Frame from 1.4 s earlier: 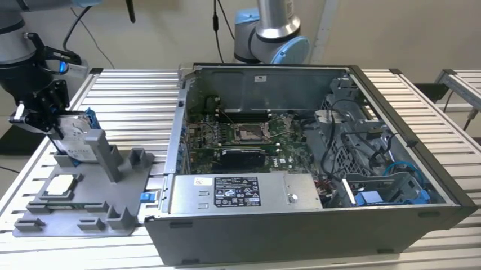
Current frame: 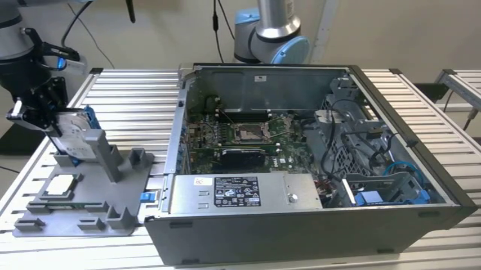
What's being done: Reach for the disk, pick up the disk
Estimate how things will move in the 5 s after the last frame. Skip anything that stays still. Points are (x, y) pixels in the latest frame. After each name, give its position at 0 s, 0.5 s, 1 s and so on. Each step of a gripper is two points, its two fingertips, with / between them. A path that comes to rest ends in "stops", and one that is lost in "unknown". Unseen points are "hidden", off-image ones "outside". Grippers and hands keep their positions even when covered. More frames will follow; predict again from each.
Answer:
hard drive in blue caddy: (79, 136) (77, 133) (76, 131) (75, 129) (73, 126) (71, 122) (69, 119) (67, 116) (65, 111) (62, 107) (60, 102)
gripper: (61, 132)/(61, 132) (60, 130)/(60, 130) (58, 128)/(58, 128) (56, 125)/(56, 125) (54, 122)/(54, 122) (52, 119)/(52, 119) (50, 115)/(50, 115) (47, 111)/(47, 111) (44, 107)/(44, 107) (41, 102)/(41, 102) (38, 98)/(38, 98)

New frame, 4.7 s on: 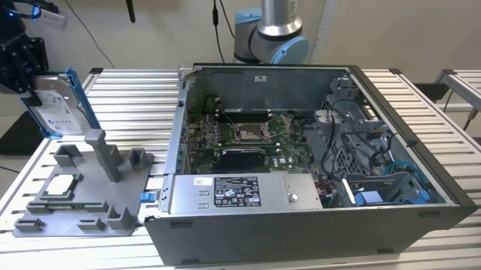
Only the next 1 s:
hard drive in blue caddy: (62, 106) (59, 100) (56, 94)
gripper: (40, 101)/(40, 101) (37, 96)/(37, 96) (33, 90)/(33, 90)

